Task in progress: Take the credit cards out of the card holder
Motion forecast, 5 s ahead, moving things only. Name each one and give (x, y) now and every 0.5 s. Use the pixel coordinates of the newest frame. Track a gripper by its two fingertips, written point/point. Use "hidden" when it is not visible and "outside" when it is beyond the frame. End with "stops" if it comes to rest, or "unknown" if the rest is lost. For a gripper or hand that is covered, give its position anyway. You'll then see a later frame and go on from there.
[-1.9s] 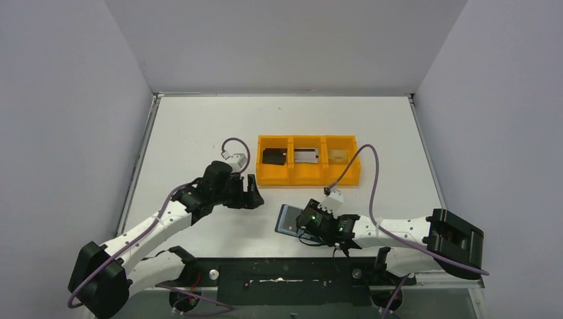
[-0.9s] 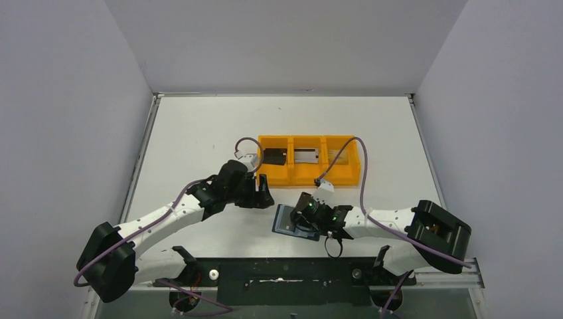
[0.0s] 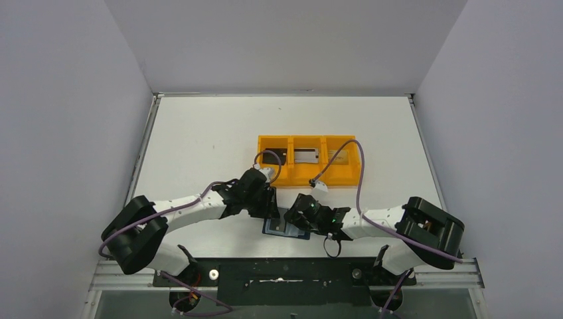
robot's left gripper: (273, 216)/(279, 217) (275, 218)/(279, 219) (274, 218)/(277, 218) (275, 219)/(276, 219) (273, 219)/(273, 219) (273, 218)/(273, 218) (272, 217)/(272, 217) (267, 222)/(267, 222) stops

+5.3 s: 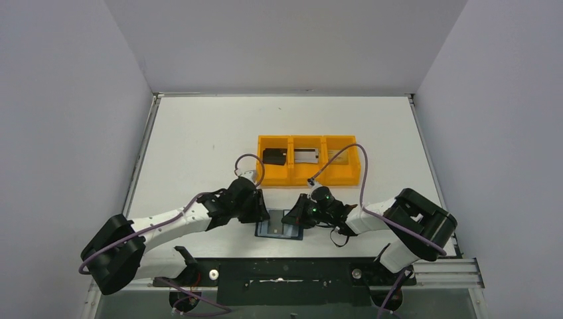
blue card holder: (279, 224) (278, 224) (277, 223) (276, 222) (273, 222) (268, 220) stops
black credit card: (276, 222) (274, 222) (275, 220) (276, 219) (277, 219) (276, 219) (274, 218) (273, 218) (276, 218) (279, 216) (280, 206)
robot's left gripper: (263, 218)/(269, 217) (268, 222)/(272, 222) (266, 219)/(268, 219) (265, 217)/(267, 217) (259, 216)/(263, 216) (253, 214)/(266, 216) (258, 217)/(263, 219) (259, 217)/(262, 218) (259, 217)/(261, 218) (258, 218)/(260, 219) (245, 204)/(256, 203)

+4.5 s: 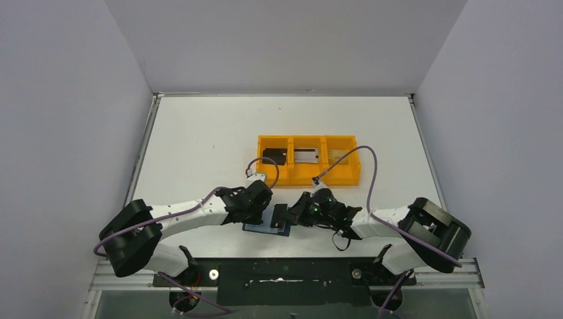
black credit card: (279, 216) (280, 205) (282, 194) (283, 179) (275, 160) hidden hidden hidden hidden hidden hidden
robot's left gripper: (257, 219)/(259, 219) (243, 203)/(255, 202) (215, 189)/(238, 187) (203, 182)/(227, 178) (198, 182)/(222, 177) (194, 181)/(219, 175) stops
robot's right gripper: (280, 218)/(280, 218) (287, 216)/(287, 216) (283, 202)/(283, 202) (283, 183)/(283, 183) (280, 169)/(280, 169) (270, 155)/(270, 155) (274, 151)/(274, 151) (271, 152)/(271, 152) (273, 151)/(274, 149) (272, 153)/(274, 149) (275, 150)/(278, 145)

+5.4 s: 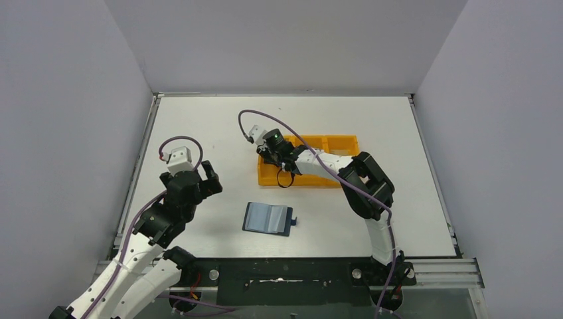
robot's right gripper: (271, 153)/(275, 148) (263, 152)/(277, 142) (255, 188)/(271, 188) (249, 209)/(264, 209) (250, 213)/(260, 213) (251, 213)/(257, 212) (247, 215)/(262, 213) (253, 214)/(256, 214) (251, 214)/(252, 214) (256, 216)/(257, 216) (264, 212)/(266, 212)

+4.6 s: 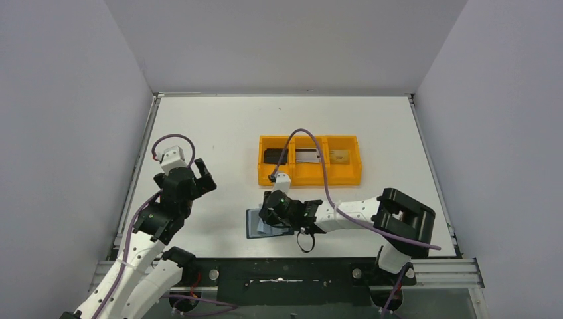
blue card holder: (270, 222) (277, 222) (298, 222) (277, 217) (276, 217) (277, 217) (277, 218) (276, 218) stops
robot's left gripper: (185, 183)/(209, 174) (185, 183)/(209, 174) (187, 183)/(211, 175) (223, 192)/(242, 188) (247, 203)/(261, 201) (267, 208)/(275, 207) (267, 214)/(272, 213) (266, 213)/(271, 212) (263, 213)/(269, 212) (246, 204)/(253, 202) (220, 201)/(227, 197)
robot's right gripper: (257, 215)/(258, 215) (269, 214)/(271, 214) (289, 214)/(291, 214) (270, 207)/(272, 208) (272, 206)/(273, 206) (275, 209)/(277, 210) (278, 209)/(279, 210) (294, 209)/(298, 210) (286, 203)/(292, 204) (263, 210)/(268, 210) (247, 218)/(256, 216)

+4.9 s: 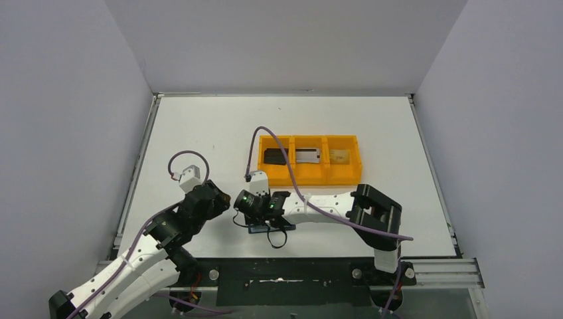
robot's left gripper: (221, 200)/(228, 197) (219, 202)/(226, 198) (220, 203)/(227, 199) (235, 203)/(244, 200) (255, 205)/(261, 203) (261, 211)/(265, 210) (262, 216)/(265, 215) (259, 212)/(261, 211) (257, 213)/(259, 213) (254, 214)/(258, 213) (258, 214)/(263, 213)
robot's right gripper: (247, 217)/(255, 216) (251, 219)/(253, 218) (254, 216)/(254, 216) (259, 211)/(259, 211) (263, 210)/(263, 210) (268, 213)/(268, 213) (269, 213)/(269, 213) (282, 217)/(283, 217) (291, 214)/(295, 216) (268, 207)/(272, 208) (276, 222)/(280, 222)

